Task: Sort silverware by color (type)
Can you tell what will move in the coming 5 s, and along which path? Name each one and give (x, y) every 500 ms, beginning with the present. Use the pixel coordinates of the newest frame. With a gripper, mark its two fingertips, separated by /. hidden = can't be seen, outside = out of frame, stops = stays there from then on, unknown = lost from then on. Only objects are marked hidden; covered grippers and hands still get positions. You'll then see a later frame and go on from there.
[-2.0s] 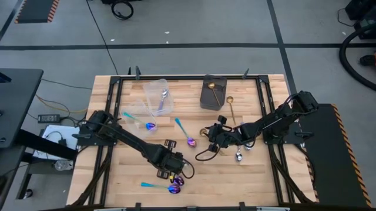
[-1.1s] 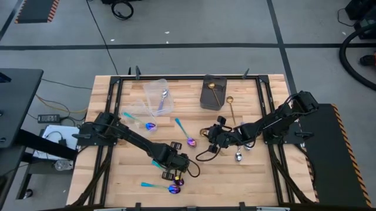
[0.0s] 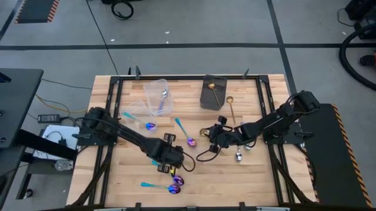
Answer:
robot's left gripper: (172, 152)/(172, 152) (169, 139)/(169, 139) (165, 118)/(165, 118) (162, 95)/(162, 95) (161, 88)/(161, 88) (158, 91)/(158, 91) (158, 93)/(158, 94) (158, 93)/(161, 95) (171, 98)/(173, 101) (182, 109)/(183, 114) (182, 131)/(182, 136)
robot's right gripper: (204, 134)/(206, 129) (207, 129)/(209, 125) (207, 130)/(209, 126) (207, 132)/(208, 127) (206, 132)/(208, 128) (206, 133)/(208, 128) (206, 132)/(208, 128) (206, 136)/(208, 131) (210, 143)/(211, 138) stops

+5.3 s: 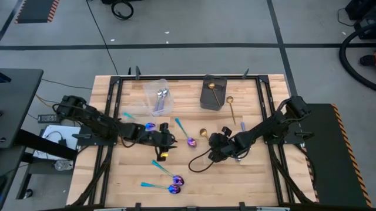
robot's left gripper: (177, 143)/(177, 147) (179, 145)/(178, 149) (179, 145)/(178, 150) (179, 145)/(178, 150) (179, 145)/(178, 150) (179, 145)/(178, 150) (179, 145)/(178, 150) (176, 152)/(175, 157) (178, 150)/(177, 155) stops
robot's right gripper: (209, 144)/(212, 140) (210, 143)/(212, 139) (210, 147)/(213, 140) (210, 149)/(212, 142) (209, 151)/(211, 145) (207, 148)/(210, 142) (205, 145)/(207, 141) (206, 144)/(206, 143) (206, 142)/(206, 141) (206, 139)/(206, 138) (206, 136)/(206, 136)

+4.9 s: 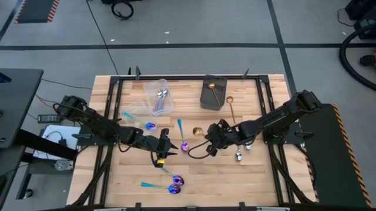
gold spoon: (208, 137) (209, 134) (209, 130) (211, 126) (213, 119) (216, 110) (220, 100) (219, 90) (215, 86) (215, 88) (215, 92)
robot's right gripper: (206, 137)/(206, 137) (205, 135)/(205, 135) (206, 132)/(206, 132) (208, 127)/(208, 127) (212, 120)/(212, 120) (214, 111)/(214, 111) (219, 101)/(219, 101) (215, 90)/(215, 90) (211, 86)/(212, 85) (212, 88)/(212, 88) (214, 89)/(215, 89)

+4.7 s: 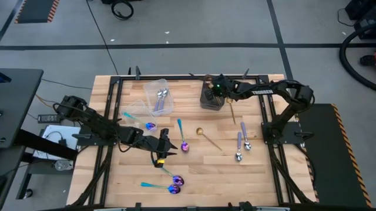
robot's right gripper: (213, 88)/(213, 88) (214, 90)/(216, 89) (213, 90)/(216, 89) (212, 87)/(215, 85) (216, 91)/(219, 88) (224, 97)/(227, 94) (230, 100)/(233, 98) (231, 108)/(236, 105) (230, 107)/(234, 104) (229, 109)/(234, 106) (229, 109)/(231, 108)

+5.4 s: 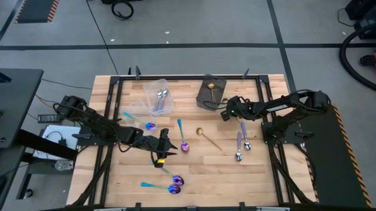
gold spoon: (232, 111) (233, 110) (233, 107) (231, 103) (219, 96) (213, 94) (211, 96) stops
robot's right gripper: (229, 109)/(230, 109) (230, 110)/(230, 110) (229, 103)/(229, 103) (226, 98)/(227, 98) (217, 90)/(217, 90) (207, 88)/(207, 88) (206, 87)/(206, 87) (210, 89)/(210, 89) (210, 90)/(212, 89) (209, 87)/(213, 84) (205, 105)/(208, 102)

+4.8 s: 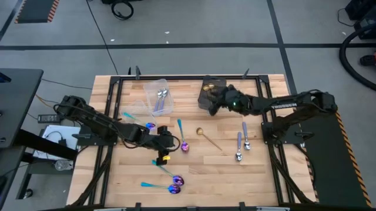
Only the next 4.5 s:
iridescent spoon with teal handle: (169, 173) (169, 173) (169, 173) (169, 173) (169, 173) (169, 174) (169, 174) (167, 169) (166, 164) (164, 159)
robot's left gripper: (175, 146)/(175, 151) (170, 153)/(169, 158) (170, 159)/(170, 164) (166, 163)/(166, 168) (166, 164)/(166, 169) (168, 169)/(167, 174) (169, 167)/(168, 174) (169, 170)/(168, 173) (168, 169)/(168, 170) (162, 157)/(161, 158)
robot's right gripper: (207, 96)/(210, 93) (200, 120)/(202, 116) (196, 136)/(198, 131) stops

